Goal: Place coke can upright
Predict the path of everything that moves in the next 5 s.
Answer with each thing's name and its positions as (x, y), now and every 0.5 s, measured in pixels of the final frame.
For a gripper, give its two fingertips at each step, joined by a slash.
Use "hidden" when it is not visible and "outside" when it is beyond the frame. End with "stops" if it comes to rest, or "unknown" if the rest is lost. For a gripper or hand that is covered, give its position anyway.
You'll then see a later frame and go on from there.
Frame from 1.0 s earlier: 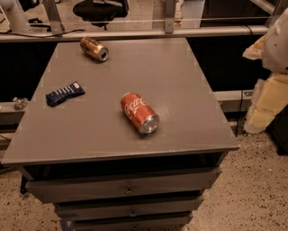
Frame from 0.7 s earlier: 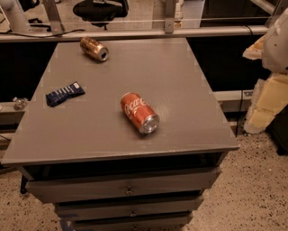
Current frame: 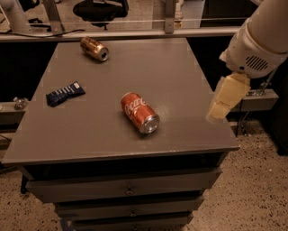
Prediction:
red Coca-Cola can: (140, 113) (140, 113) (140, 113) (140, 113) (140, 113) (140, 113) (140, 113) (140, 113) (140, 112) (143, 102) (148, 88)
robot gripper: (212, 119)/(221, 57) (184, 112)/(200, 59) (155, 106)/(178, 60) (130, 102)/(162, 65) (112, 106)/(155, 76) (105, 115)/(153, 83) (109, 122)/(151, 92) (121, 118)/(145, 100) (122, 117)/(144, 100) (124, 104)/(144, 89) (128, 88)/(146, 74)

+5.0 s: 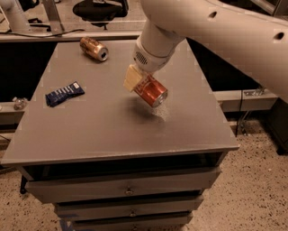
red Coca-Cola can: (148, 88) (151, 75) (150, 63) (151, 62) (153, 68) (157, 76) (158, 82) (159, 82) (159, 82) (160, 81) (162, 80)
robot gripper: (128, 88)/(146, 74) (133, 73)/(148, 61) (135, 59)/(148, 48) (136, 59)/(149, 45) (141, 68)/(153, 46) (146, 79)/(156, 56) (149, 84)/(158, 63) (150, 83)/(160, 63) (150, 83)/(161, 63) (151, 85)/(163, 64) (153, 93)/(168, 68)

